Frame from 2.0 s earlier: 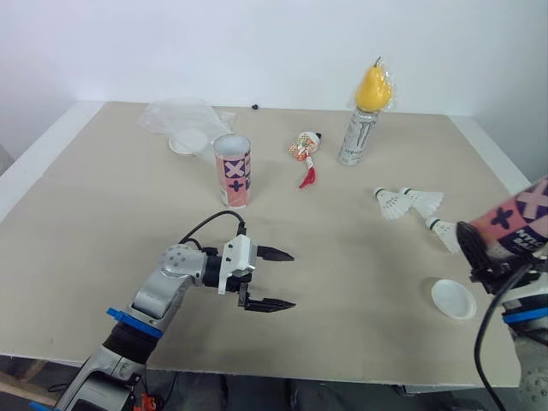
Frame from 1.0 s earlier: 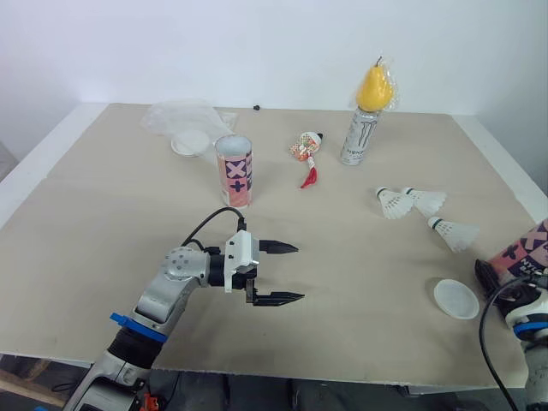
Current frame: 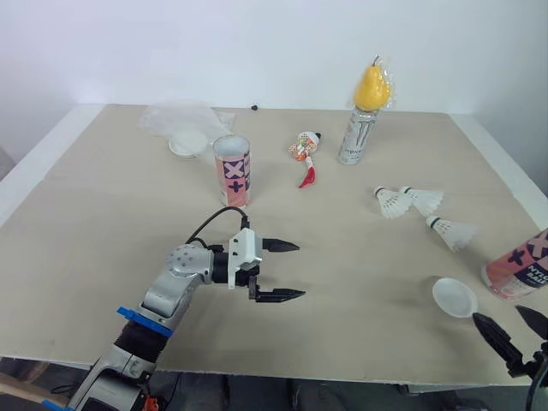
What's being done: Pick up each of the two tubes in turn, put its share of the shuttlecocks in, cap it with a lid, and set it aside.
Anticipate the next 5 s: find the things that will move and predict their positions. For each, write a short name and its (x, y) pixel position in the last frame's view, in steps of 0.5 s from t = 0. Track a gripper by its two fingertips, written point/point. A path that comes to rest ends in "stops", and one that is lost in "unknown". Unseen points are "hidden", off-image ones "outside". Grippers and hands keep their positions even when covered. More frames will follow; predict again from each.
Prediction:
pink patterned shuttlecock tube: (234, 171) (234, 171) (234, 171) (234, 171) (234, 171) (234, 171) (233, 171) (233, 171) (246, 188) (277, 232) (285, 244)
left gripper: (300, 247)/(306, 292) (265, 232)/(282, 264) (231, 216)/(258, 236) (212, 203)/(245, 215) (215, 196)/(248, 205) (218, 192)/(250, 199) (218, 191)/(249, 199) (218, 190)/(249, 199) (229, 204)/(253, 218) (259, 238)/(266, 267) (263, 250)/(267, 281)
right gripper: (473, 313)/(516, 306) (409, 290)/(438, 272) (346, 267)/(360, 238) (307, 253)/(313, 218) (305, 252)/(313, 217) (303, 248)/(315, 214) (304, 240)/(317, 209) (305, 233)/(320, 204) (316, 232)/(337, 207) (343, 240)/(374, 222) (358, 224)/(393, 214)

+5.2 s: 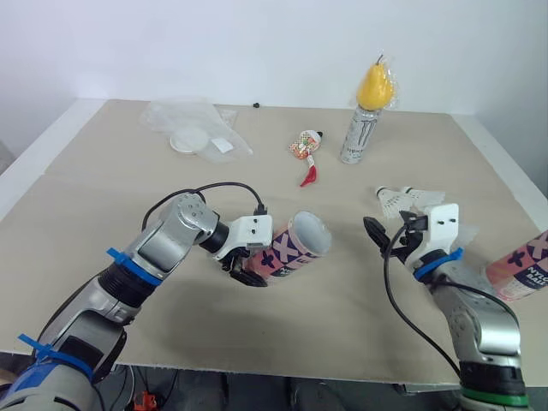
pink patterned shuttlecock tube: (288, 247) (289, 241) (291, 240) (290, 239) (290, 238) (291, 237) (292, 236) stops
white shuttlecock: (392, 203) (392, 203) (394, 197) (382, 159) (352, 178) (324, 211) hidden hidden hidden hidden hidden
white shuttlecock: (451, 232) (451, 232) (451, 232) (451, 232) hidden hidden hidden (451, 232) (451, 232) (453, 231) (459, 205)
left gripper: (264, 254)/(267, 285) (265, 249)/(271, 280) (266, 247)/(272, 278) (266, 247)/(272, 278) (266, 246)/(272, 277) (268, 246)/(273, 276) (269, 245)/(275, 275) (271, 244)/(277, 274) stops
right gripper: (364, 218)/(400, 211) (366, 205)/(402, 200) (379, 198)/(393, 193) (375, 171)/(383, 168) (351, 195)/(361, 188) (336, 230)/(353, 219) (385, 236)/(413, 230) (434, 243)/(473, 241) (432, 239)/(471, 239) (426, 228)/(457, 229) (432, 204)/(451, 203)

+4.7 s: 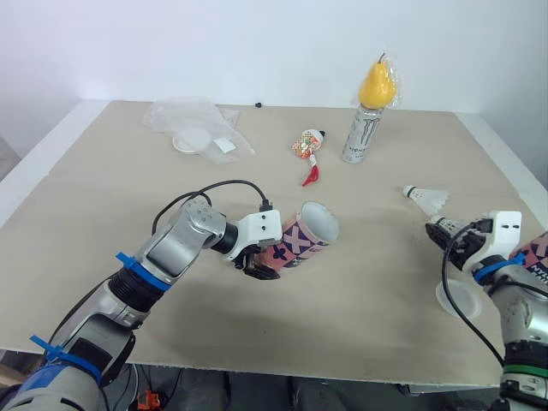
white shuttlecock: (454, 230) (462, 189) (446, 171) (393, 191) (340, 210) (316, 220) (312, 223) (307, 225) stops
right gripper: (426, 224)/(452, 225) (436, 191)/(451, 189) (424, 179)/(431, 172) (381, 202)/(384, 186) (338, 225)/(336, 199) (340, 227)/(345, 204) (372, 216)/(392, 203) (405, 205)/(438, 201) (397, 201)/(432, 197) (391, 196)/(427, 192) (395, 194)/(420, 189)

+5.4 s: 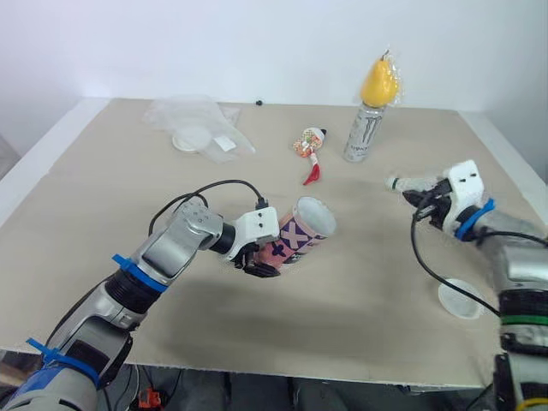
pink patterned shuttlecock tube: (295, 233) (297, 232) (297, 232) (297, 233) (298, 233) (298, 232) (298, 233) (297, 234) (296, 233) (301, 232) (307, 231)
white shuttlecock: (413, 187) (356, 185) (330, 212) (322, 216) (312, 223) (312, 223) (310, 225) hidden hidden hidden hidden
left gripper: (274, 243)/(281, 274) (275, 242)/(282, 272) (276, 242)/(283, 273) (276, 242)/(283, 273) (276, 242)/(283, 273) (274, 242)/(281, 273) (274, 242)/(280, 273) (273, 242)/(279, 273) (274, 241)/(280, 271) (288, 242)/(296, 271) (301, 242)/(311, 271)
right gripper: (402, 193)/(414, 188) (355, 204)/(363, 194) (334, 229)/(348, 215) (327, 234)/(329, 212) (339, 237)/(335, 181) (330, 214)/(329, 192) (317, 220)/(316, 213) (296, 238)/(294, 233) (292, 238)/(289, 233) (323, 228)/(322, 224) (355, 219)/(355, 215)

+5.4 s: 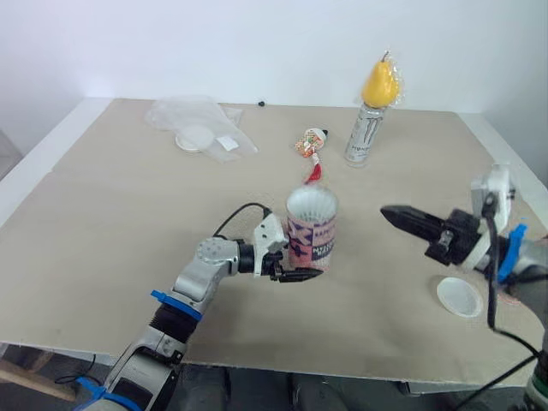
pink patterned shuttlecock tube: (312, 230) (313, 238) (313, 242) (313, 244) (313, 245) (313, 245) (313, 245) (313, 245) (315, 246) stops
white shuttlecock: (312, 213) (315, 225) (316, 231) (315, 232) (315, 233) (315, 233) (315, 233) (315, 233) (317, 234) (320, 234) hidden
round white plastic lid: (459, 295) (459, 295) (459, 295) (459, 295) (458, 295) (455, 295) (446, 295) (419, 291) (383, 238) (342, 228) (329, 227)
left gripper: (312, 243)/(324, 271) (309, 249)/(320, 277) (307, 253)/(318, 281) (307, 255)/(317, 283) stops
right gripper: (381, 212)/(382, 207) (400, 239)/(409, 230) (427, 268)/(438, 245) (448, 289)/(454, 253) (447, 294)/(444, 258) (440, 291)/(437, 260) (434, 283)/(435, 272) (411, 275)/(411, 269) (376, 218)/(376, 211) (333, 208)/(331, 201) (317, 209)/(315, 203)

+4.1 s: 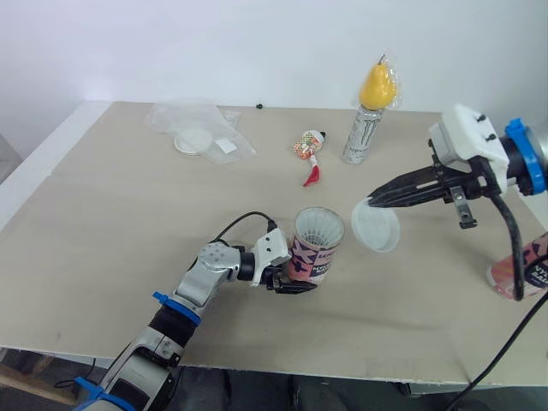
round white plastic lid: (375, 225) (334, 229) (327, 226) (324, 226) (324, 226) (324, 226) (324, 226) (322, 226) (321, 228) (322, 226) (320, 222)
right gripper: (368, 205)/(368, 197) (324, 209)/(322, 202) (315, 210)/(313, 203) (311, 211)/(309, 205) (312, 212)/(310, 206) (314, 212)/(312, 206) (316, 212)/(315, 206) (308, 231)/(307, 225) (307, 231)/(307, 226) (353, 200)/(354, 195) (341, 265)/(350, 237)

